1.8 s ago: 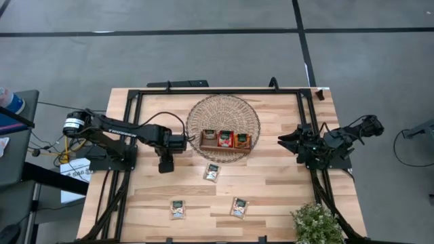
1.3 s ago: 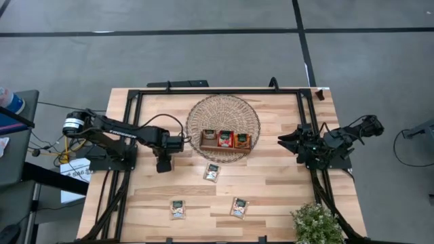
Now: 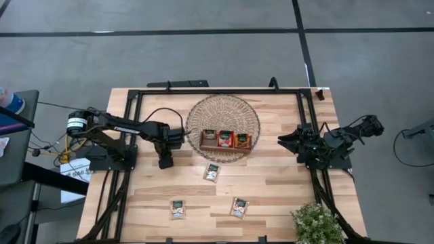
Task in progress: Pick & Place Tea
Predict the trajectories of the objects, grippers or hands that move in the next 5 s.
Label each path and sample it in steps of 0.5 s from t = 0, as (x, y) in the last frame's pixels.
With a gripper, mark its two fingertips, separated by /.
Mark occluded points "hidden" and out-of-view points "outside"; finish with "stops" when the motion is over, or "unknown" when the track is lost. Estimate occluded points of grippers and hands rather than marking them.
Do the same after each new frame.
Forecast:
robot's left gripper: (168, 159)/(168, 159) (171, 153)/(171, 153) (185, 132)/(185, 132) (206, 127)/(206, 127) (213, 127)/(213, 127) (211, 129)/(211, 129) (211, 130)/(211, 130) (211, 132)/(211, 132) (210, 129)/(210, 129) stops

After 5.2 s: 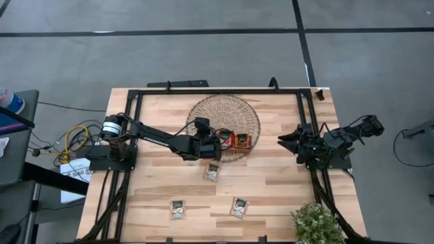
robot's left gripper: (210, 127)/(210, 127) (210, 127)/(210, 127) (210, 126)/(210, 128) (206, 116)/(206, 120) (204, 127)/(205, 131) (208, 167)/(209, 174) (210, 174)/(211, 181) (217, 175)/(218, 182) (218, 167)/(219, 173) (216, 175)/(217, 181) (206, 176)/(208, 181)

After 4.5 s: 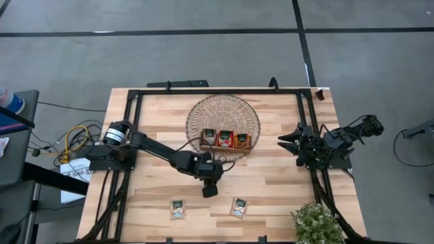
robot's left gripper: (216, 175)/(217, 181) (206, 176)/(208, 181) (201, 173)/(205, 177) (191, 166)/(194, 171) (193, 165)/(195, 171) (192, 163)/(195, 172) (194, 158)/(196, 168) (190, 158)/(192, 167) (193, 160)/(195, 170) (193, 163)/(194, 169) (193, 166)/(193, 166)

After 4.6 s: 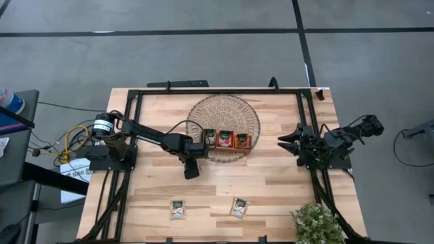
robot's left gripper: (192, 164)/(193, 169) (191, 166)/(191, 166) (201, 148)/(201, 148) (208, 135)/(208, 135) (213, 134)/(213, 134) (210, 134)/(210, 134) (210, 135)/(210, 135) (210, 135)/(210, 135) (210, 134)/(210, 137) (207, 124)/(206, 128) (206, 120)/(205, 124)

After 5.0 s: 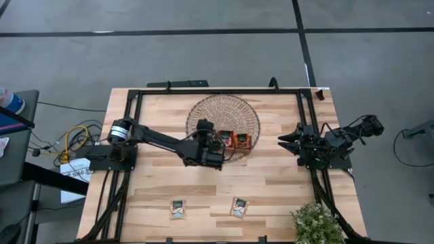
robot's left gripper: (206, 120)/(205, 124) (192, 156)/(193, 164) (187, 190)/(188, 198) (178, 191)/(179, 198) (182, 195)/(182, 202) (178, 199)/(179, 206) (177, 198)/(177, 205) (177, 201)/(178, 207) (178, 202)/(178, 202) (179, 200)/(179, 200) (178, 195)/(178, 195)

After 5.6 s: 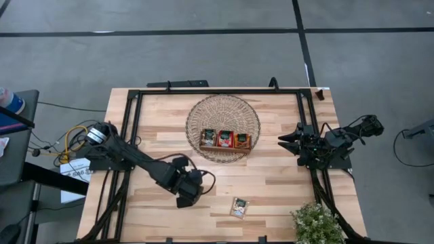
robot's left gripper: (189, 183)/(189, 183) (187, 186)/(187, 186) (190, 184)/(191, 190) (188, 184)/(189, 191) (189, 181)/(189, 189) (188, 183)/(187, 190) (189, 181)/(189, 183) (190, 177)/(190, 177) (206, 153)/(206, 153) (213, 134)/(213, 134) (213, 131)/(213, 131)

